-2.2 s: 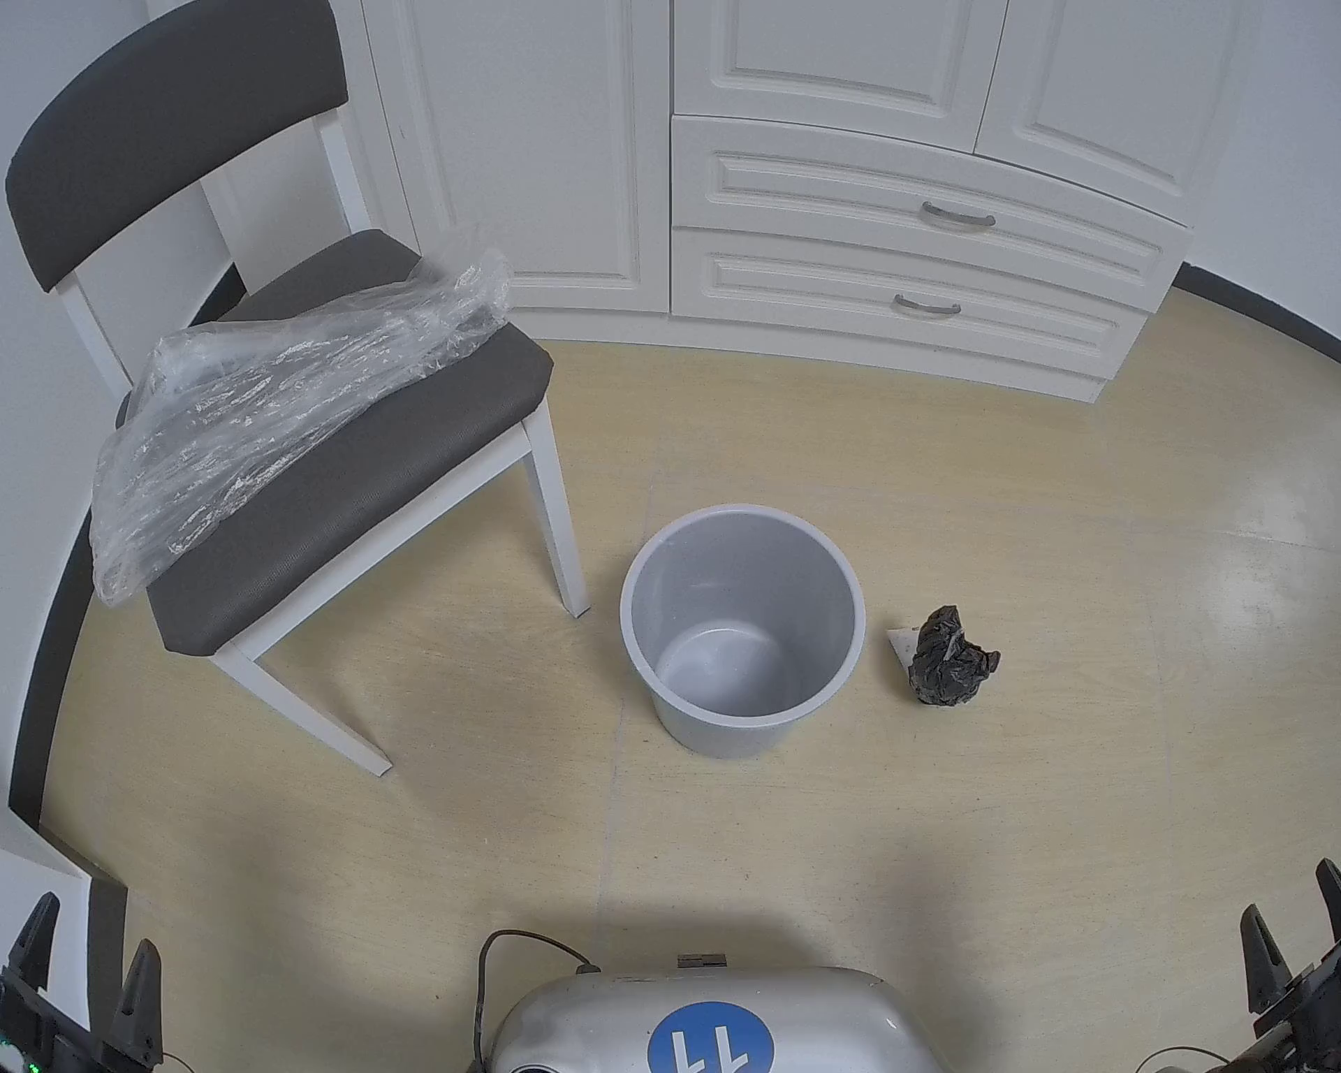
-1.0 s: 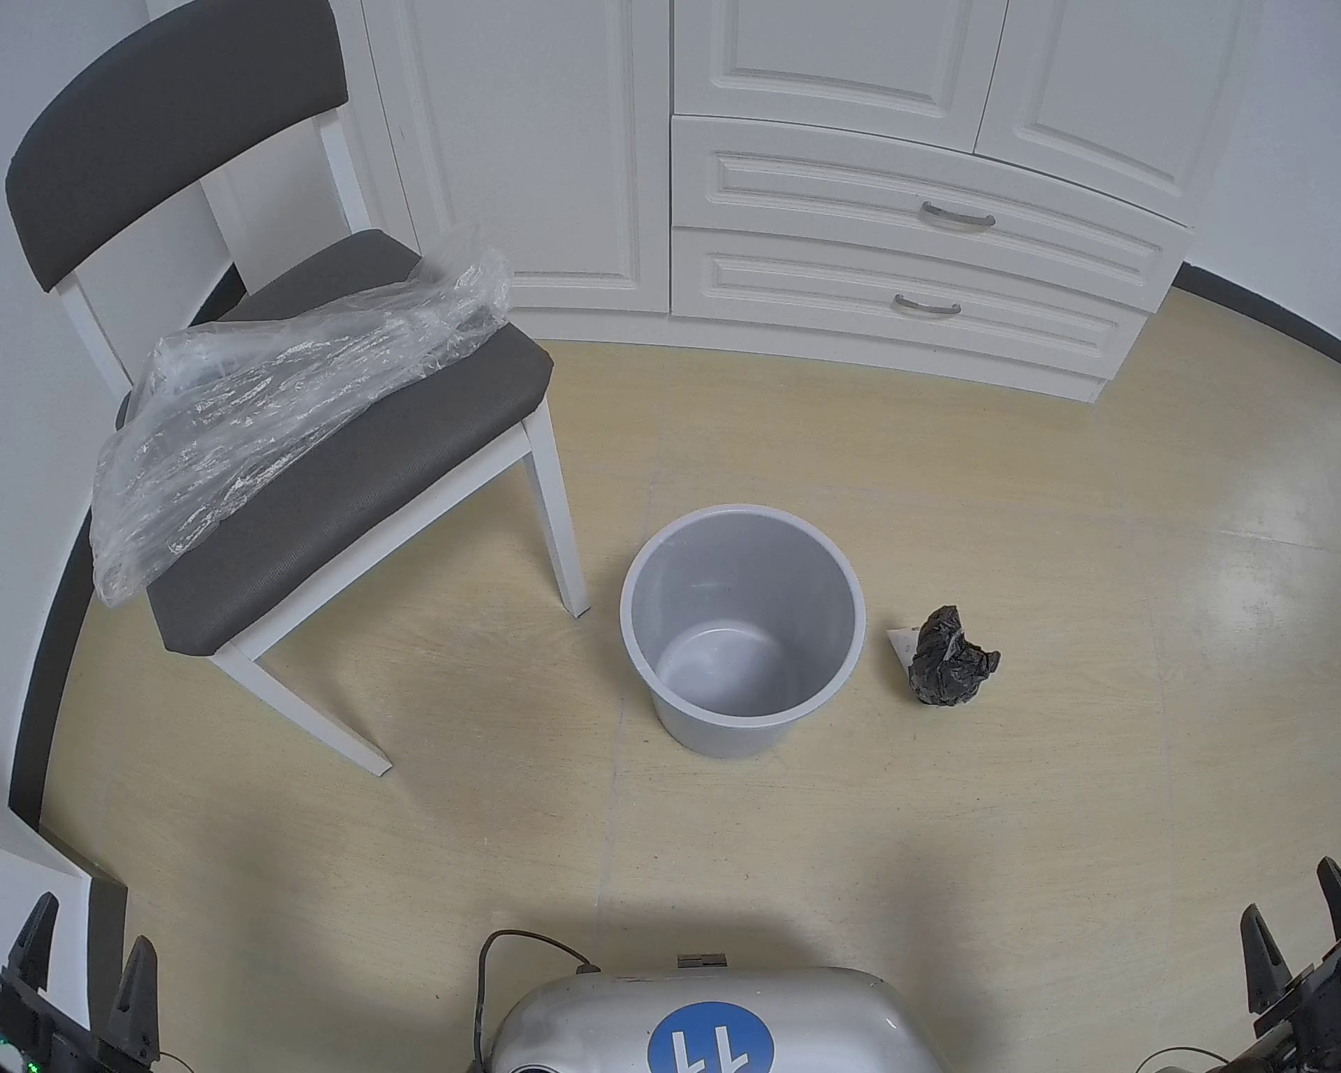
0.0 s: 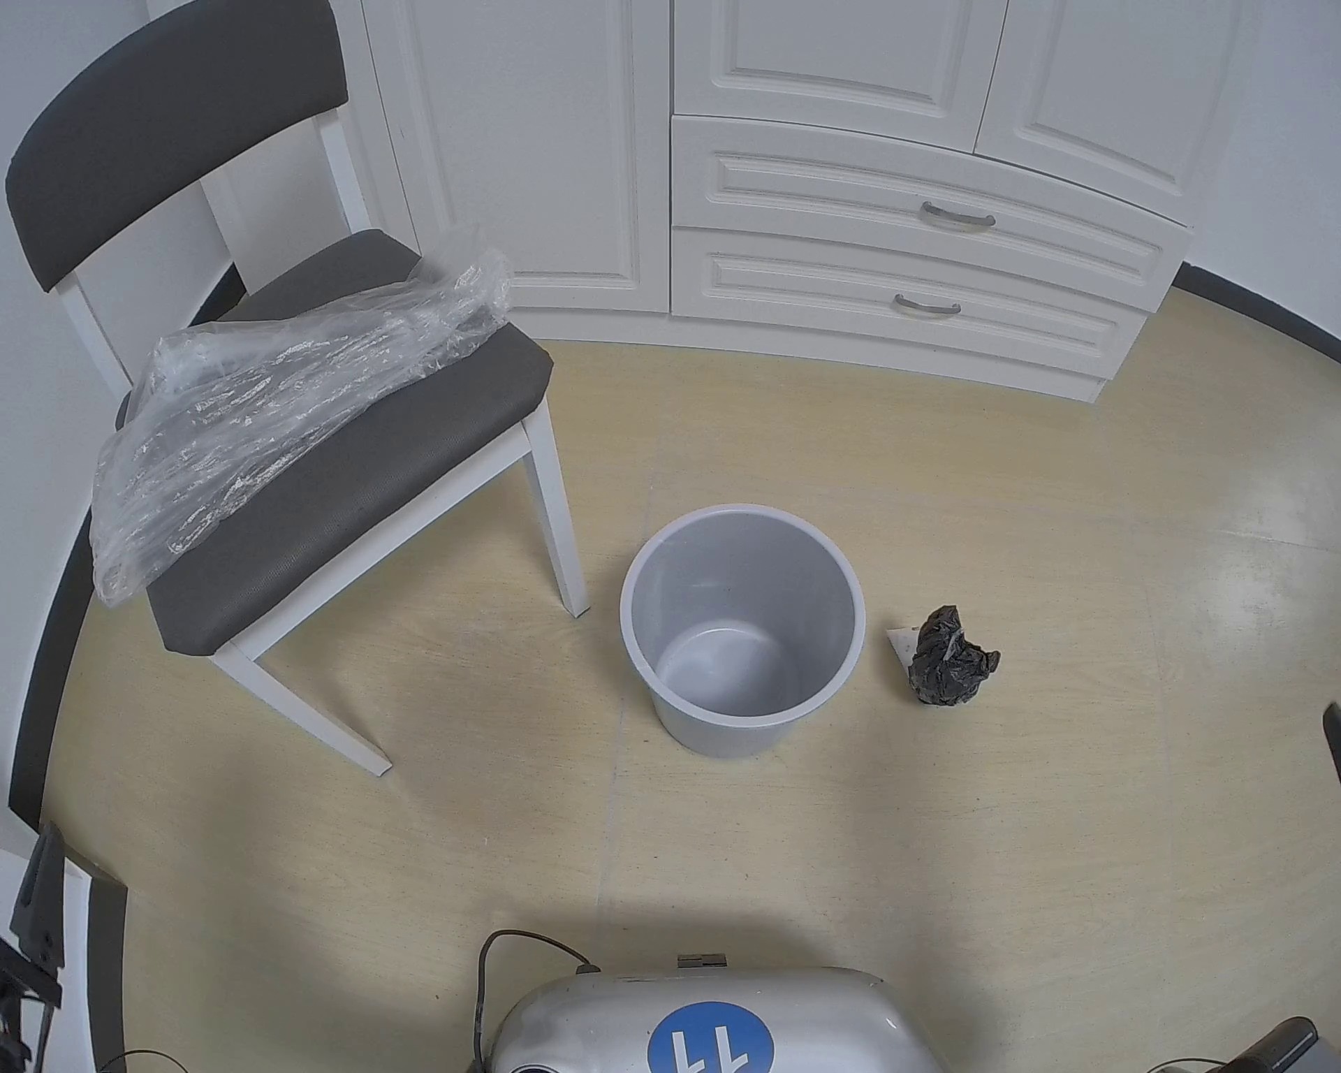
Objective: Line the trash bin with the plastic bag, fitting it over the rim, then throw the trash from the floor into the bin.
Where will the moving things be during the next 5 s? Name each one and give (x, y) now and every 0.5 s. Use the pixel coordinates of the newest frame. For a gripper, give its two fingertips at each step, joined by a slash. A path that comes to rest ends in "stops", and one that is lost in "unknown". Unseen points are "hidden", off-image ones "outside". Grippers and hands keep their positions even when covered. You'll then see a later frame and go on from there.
clear plastic bag: (283, 402) (283, 402) (283, 402) (282, 400) (281, 395) (281, 394) (282, 392) (284, 388) (288, 380) (292, 372) (290, 368)
robot's left gripper: outside/(56, 823) outside/(73, 672) (0, 599)/(86, 606) (18, 616)/(99, 619) (17, 601)/(96, 595) (23, 587)/(102, 580) (27, 598)/(104, 590) (33, 588)/(107, 572) (21, 531)/(89, 494) (46, 529)/(110, 492) (57, 519)/(103, 486)
robot's right gripper: (1331, 700)/outside (1224, 497)/(1291, 516) (1130, 520)/(1211, 533) (1102, 525)/(1188, 537) (1104, 524)/(1189, 536) (1111, 512)/(1196, 527) stops

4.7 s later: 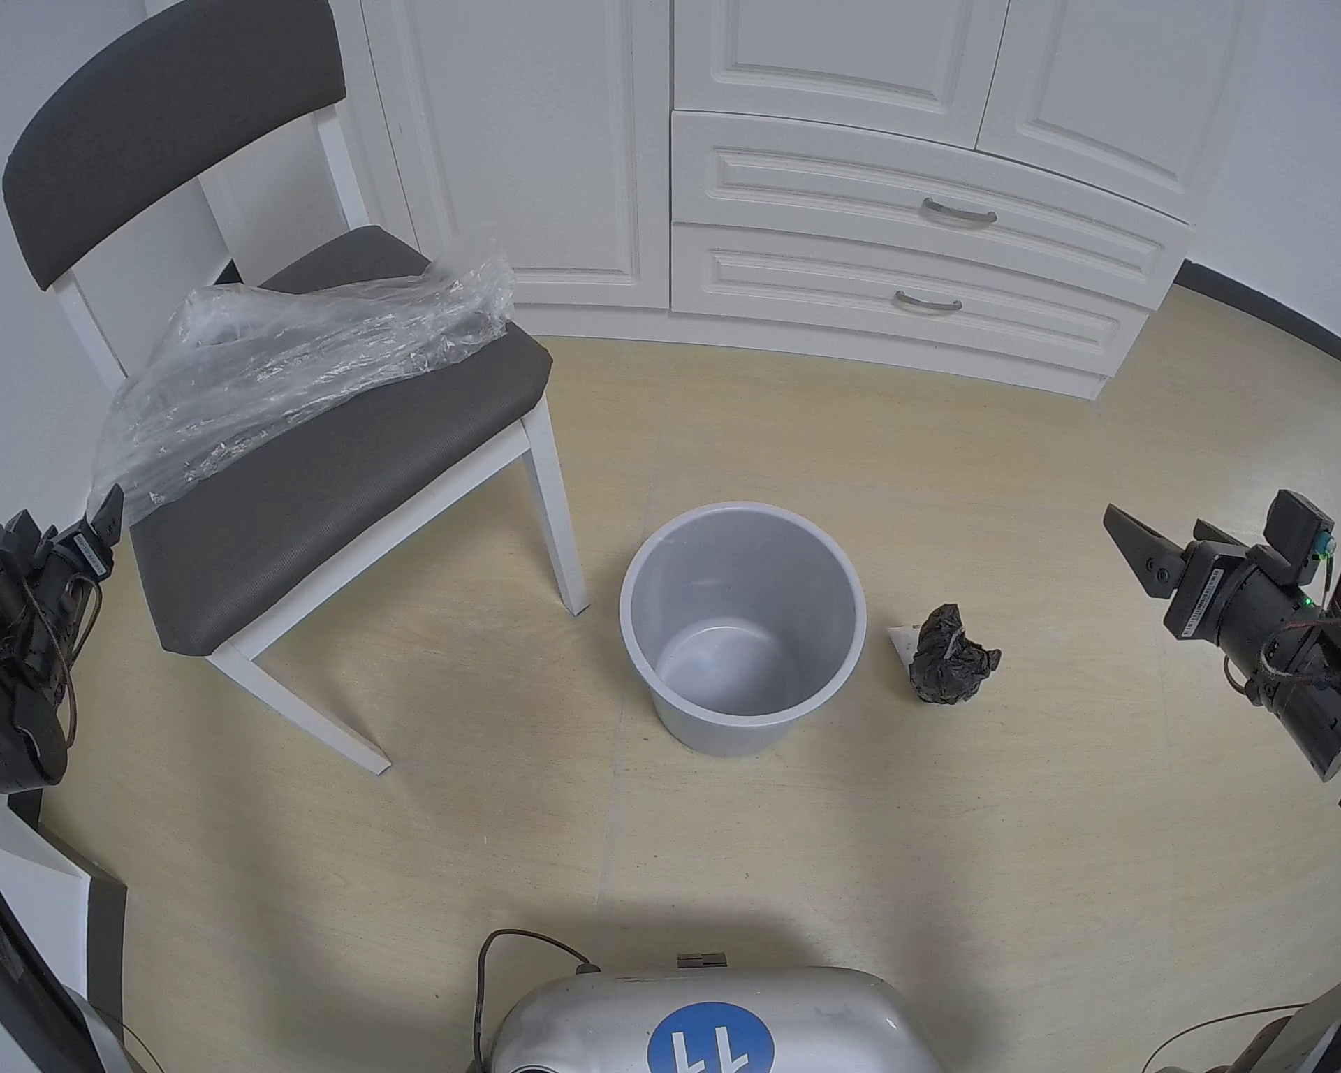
clear plastic bag: (293, 369) (287, 367) (300, 352) (330, 336) (359, 401) (388, 522) (417, 642) (450, 783) (490, 897) (469, 926) (407, 863)
robot's left gripper: (54, 535)/(115, 494) (78, 508)/(84, 504) (110, 505)/(114, 503) (224, 422)/(228, 421) (285, 456)/(290, 456) (257, 510)/(259, 514) (311, 805)/(314, 817) (291, 848)/(293, 863) (291, 899)/(292, 915) (259, 874)/(259, 890) (168, 788)/(165, 805)
robot's right gripper: (1113, 513)/(1197, 527) (1113, 512)/(1197, 525) (1095, 516)/(1186, 529) (1037, 512)/(1143, 512) (953, 540)/(1070, 528) (905, 594)/(1026, 570) (896, 626)/(1016, 594) (815, 718)/(941, 671) (723, 860)/(847, 796) (729, 998)/(831, 911) (698, 976)/(805, 897)

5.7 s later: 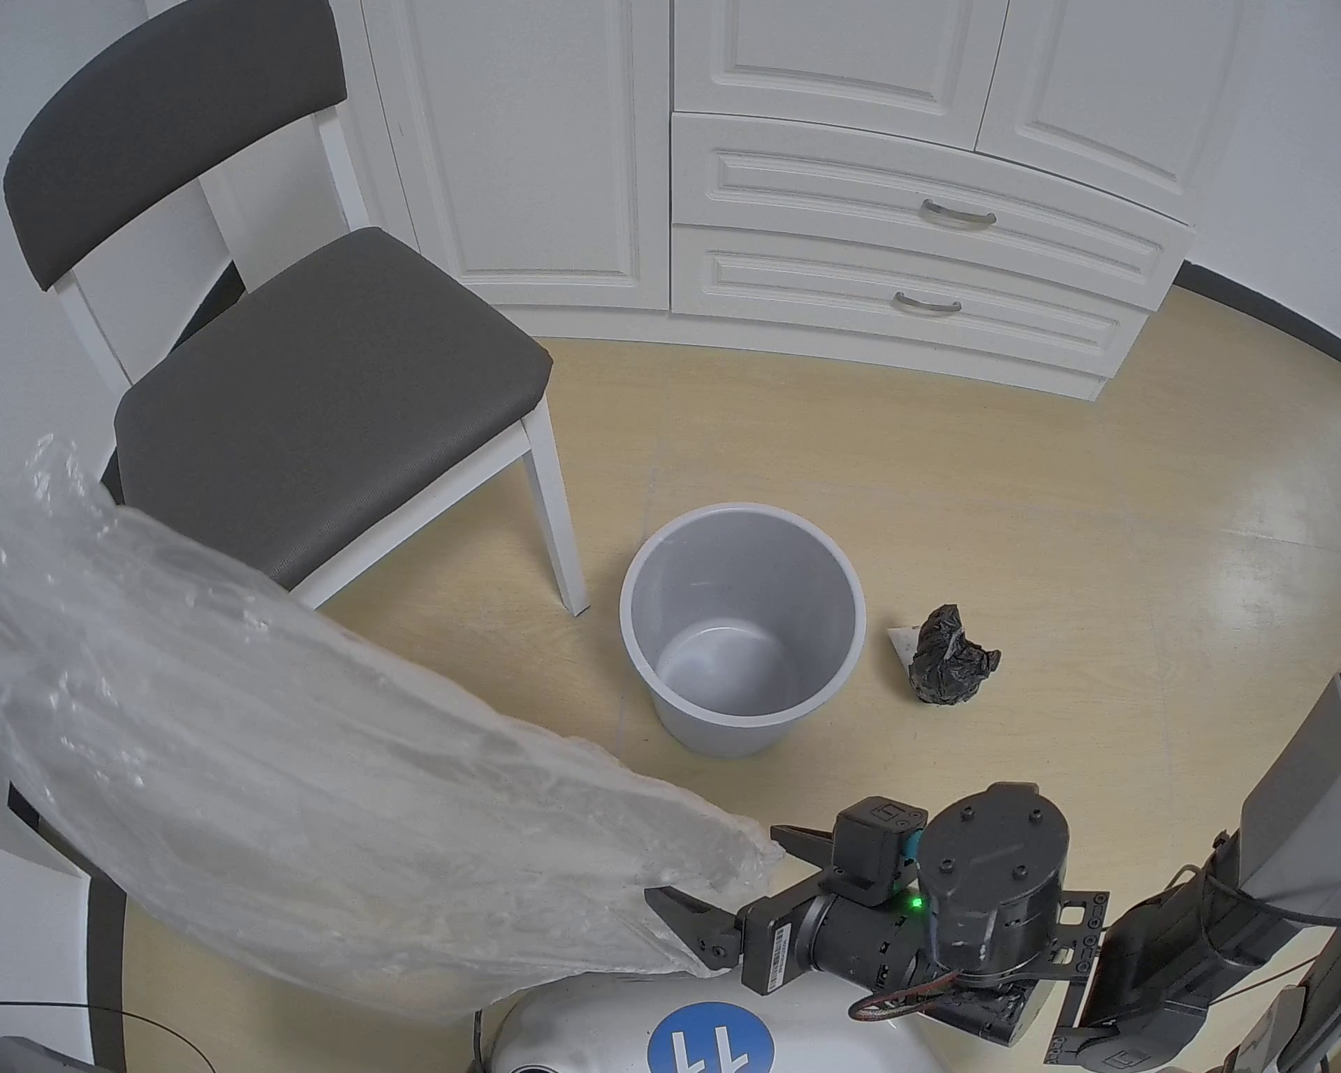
clear plastic bag: (318, 775) (312, 749) (306, 723) (304, 731) (304, 763) (292, 749) (289, 793) (291, 841) (306, 813) (328, 790) (364, 767)
robot's right gripper: (654, 886)/(774, 834) (657, 878)/(777, 829) (666, 883)/(784, 833) (675, 865)/(795, 814) (699, 889)/(815, 826) (658, 889)/(776, 831) (653, 965)/(760, 891) (649, 979)/(755, 902) (646, 981)/(752, 905) (652, 977)/(744, 911) (699, 907)/(705, 904)

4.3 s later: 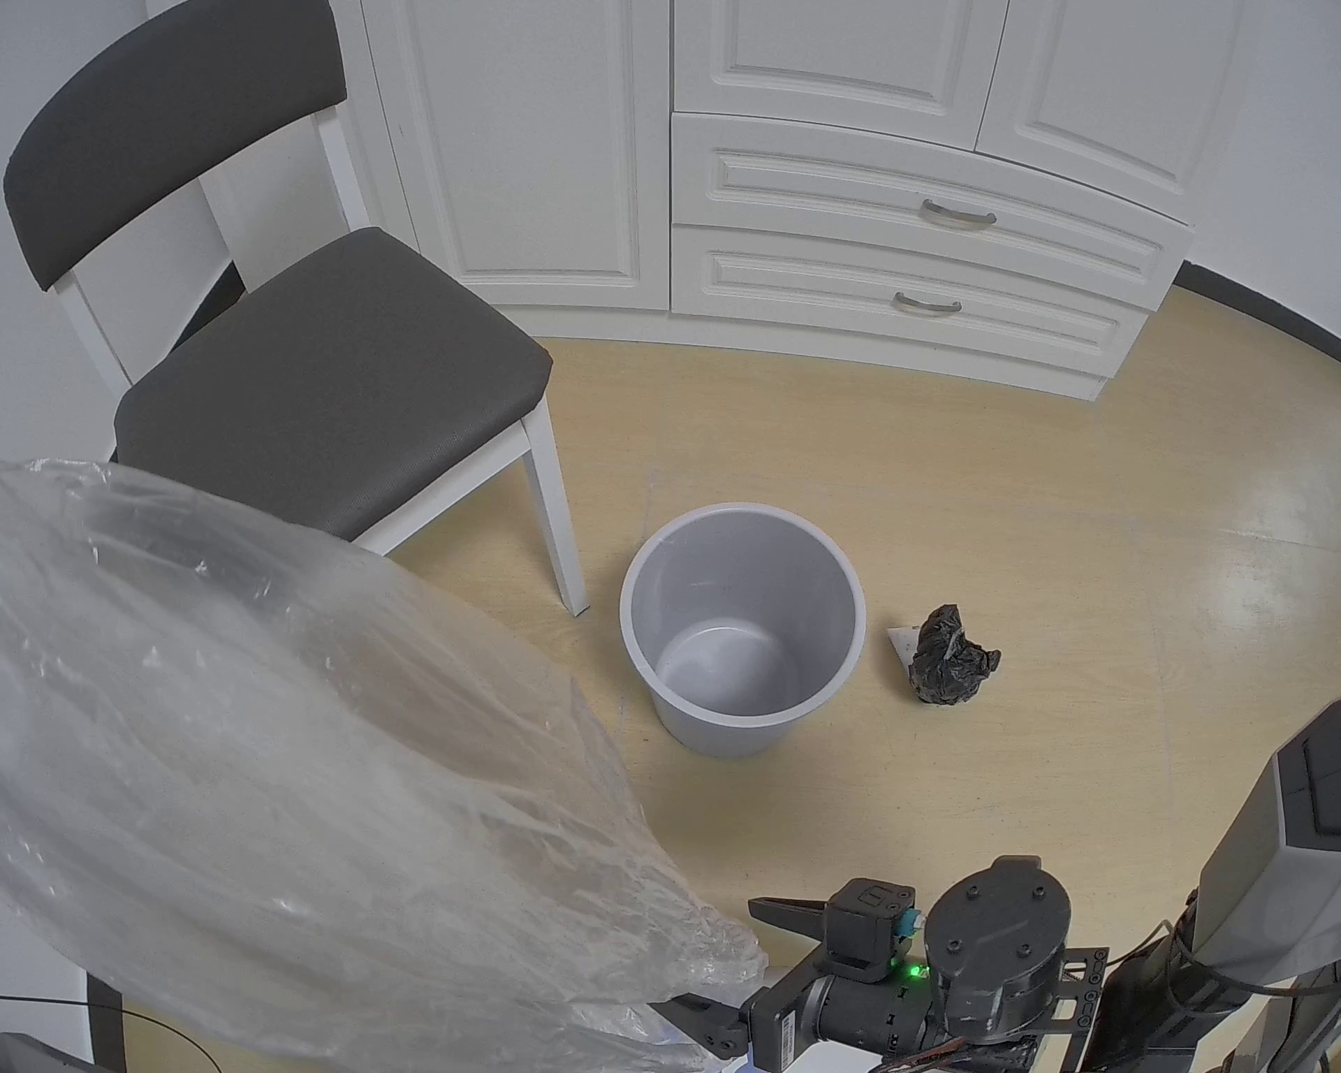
clear plastic bag: (318, 788) (342, 792) (398, 729) (512, 721) (596, 755) (619, 743) (632, 705) (647, 669) (666, 699) (674, 727) (693, 713)
robot's left gripper: outside outside outside (48, 570)/(38, 580) (308, 738)/(311, 746) (275, 655)/(279, 659) (282, 695)/(288, 700) (260, 673)/(266, 676) (256, 675)/(261, 678) (261, 680)/(266, 683) (309, 667)/(315, 671)
robot's right gripper: (646, 984)/(752, 908) (692, 927)/(698, 923) (734, 836)/(740, 833) (801, 776)/(808, 773) (845, 673)/(851, 671) (883, 654)/(890, 653) (930, 643)/(937, 641) (964, 670)/(970, 668) (989, 726)/(995, 722) (1001, 760)/(1007, 756) (1004, 716)/(1010, 712)

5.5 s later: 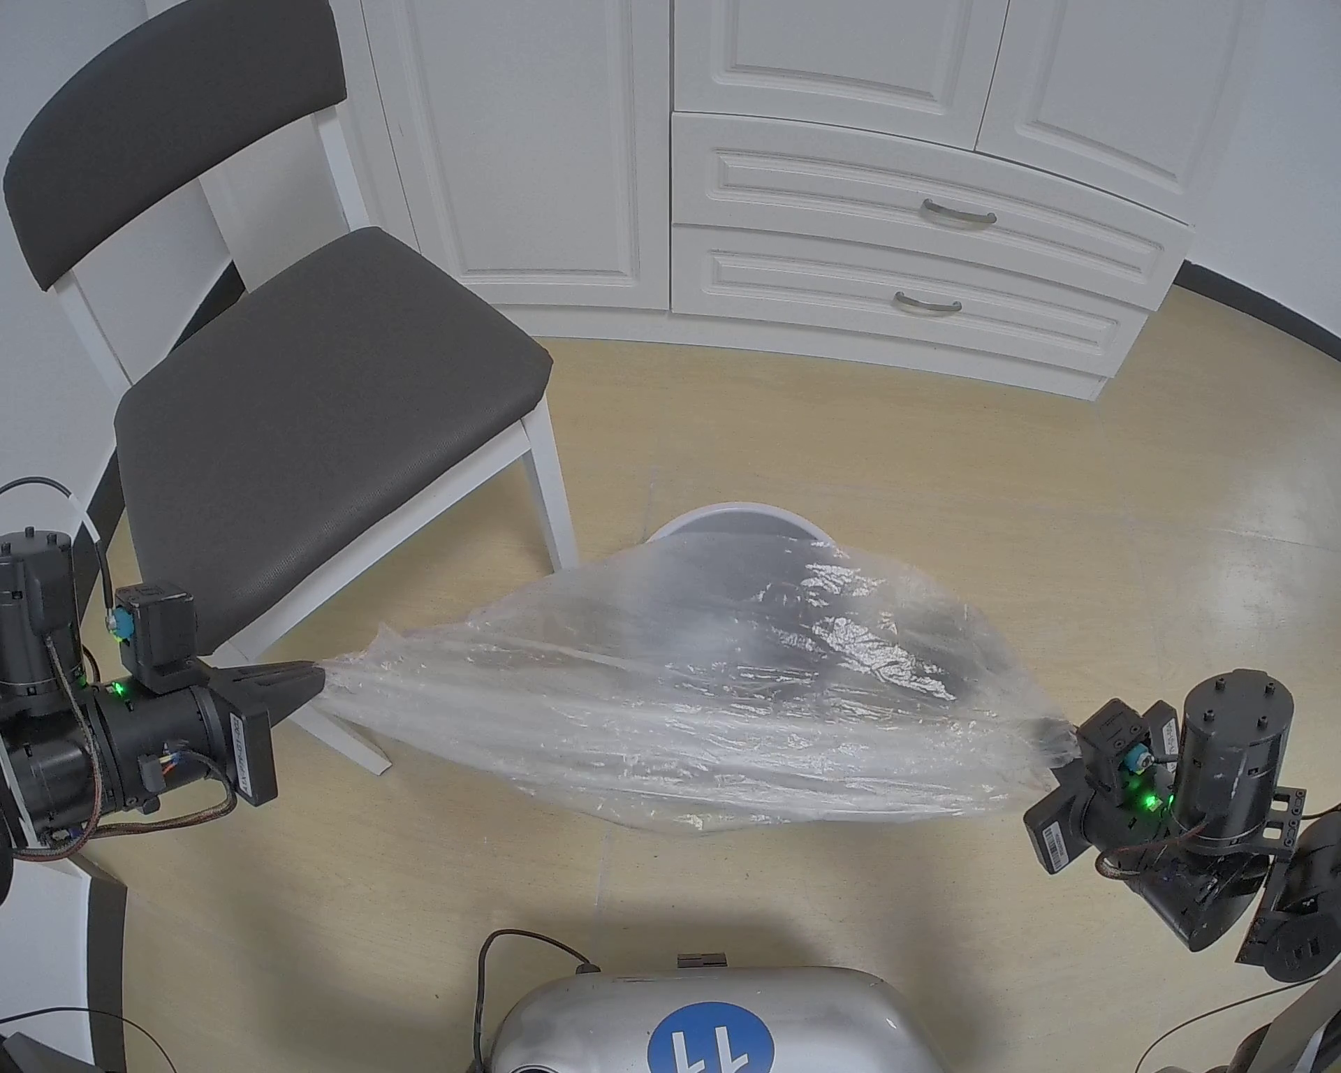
clear plastic bag: (717, 690) (718, 716) (721, 713) (731, 709) (742, 674) (746, 613) (752, 570) (758, 574) (762, 588) (782, 608) (800, 620)
robot's left gripper: (314, 674)/(320, 677) (309, 671)/(314, 674) (315, 658)/(321, 660) (403, 633)/(409, 636) (534, 570)/(541, 571) (564, 467)/(570, 467) (598, 451)/(604, 451) (606, 484)/(611, 483) (584, 507)/(589, 506) (547, 558)/(551, 558) (514, 573)/(519, 573)
robot's right gripper: (1044, 732)/(1050, 727) (1056, 766)/(1061, 761) (1054, 758)/(1060, 754) (1010, 702)/(1016, 698) (966, 663)/(972, 659) (900, 556)/(906, 554) (899, 509)/(905, 508) (883, 519)/(889, 518) (881, 541)/(886, 541) (994, 594)/(999, 593) (1077, 659)/(1081, 656)

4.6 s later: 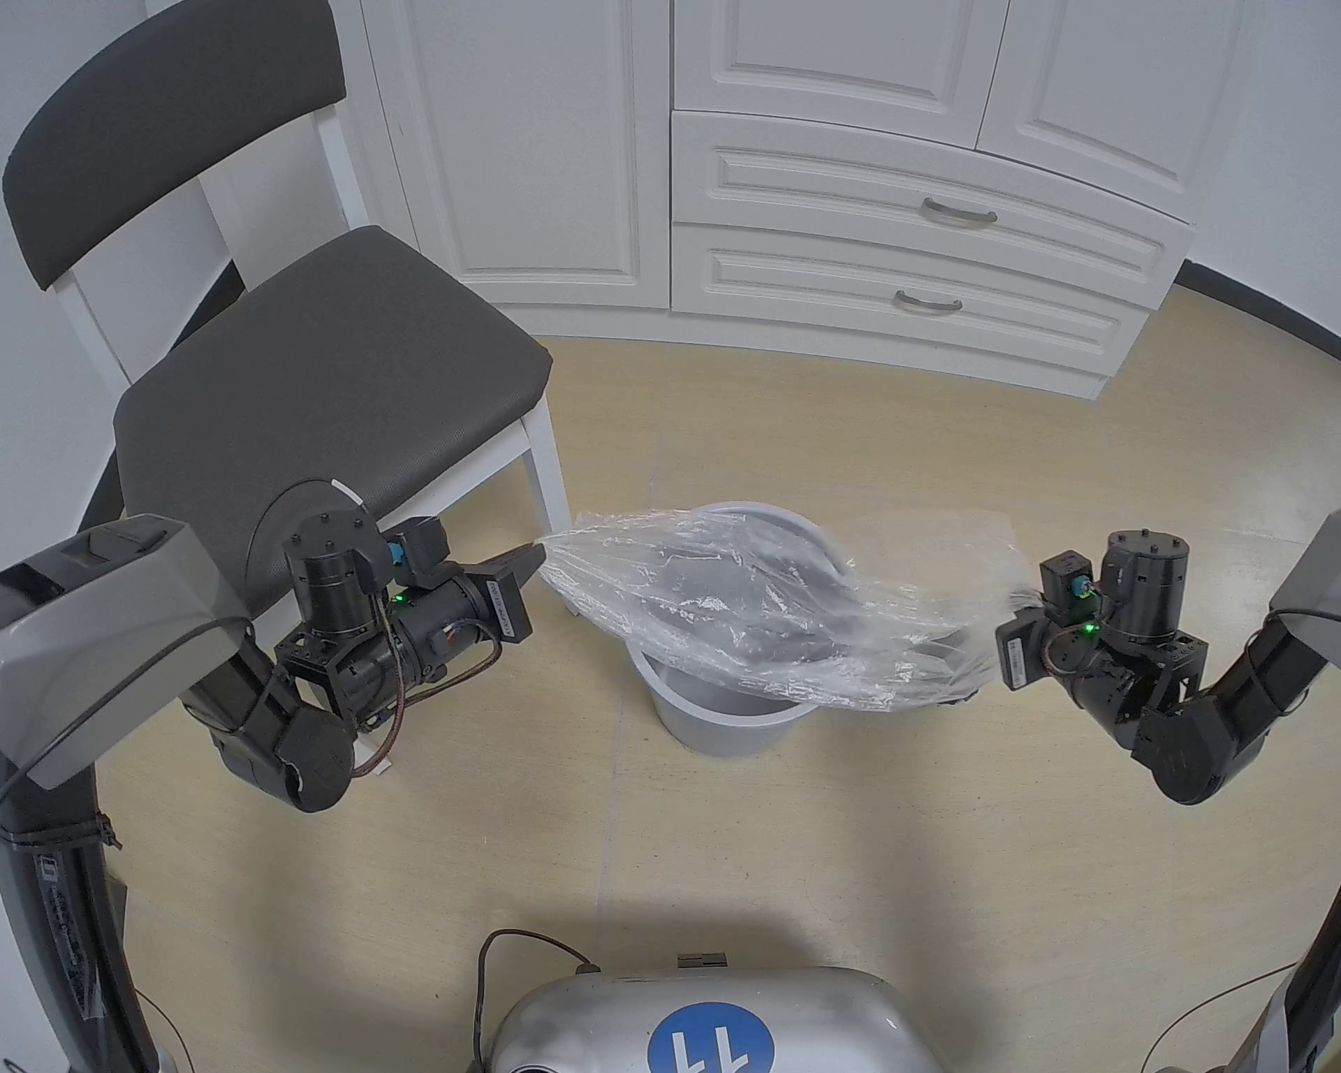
clear plastic bag: (786, 612) (803, 622) (786, 641) (774, 680) (774, 696) (747, 659) (741, 640) (750, 641) (757, 639) (754, 630) (748, 624)
robot's left gripper: (536, 555)/(540, 555) (511, 575)/(516, 576) (496, 594)/(501, 595) (483, 653)/(488, 656) (482, 658)/(486, 660) (477, 637)/(482, 639) (502, 579)/(507, 580) (541, 594)/(546, 595) (539, 589)/(545, 590) (560, 589)/(566, 589) (556, 586)/(562, 586)
robot's right gripper: (1021, 599)/(1025, 597) (1072, 669)/(1076, 665) (1034, 693)/(1038, 690) (1029, 739)/(1032, 735) (1039, 753)/(1043, 749) (995, 703)/(999, 700) (963, 678)/(967, 675) (978, 672)/(983, 670) (976, 669)/(981, 667) (967, 660)/(971, 658) (929, 690)/(1010, 640)

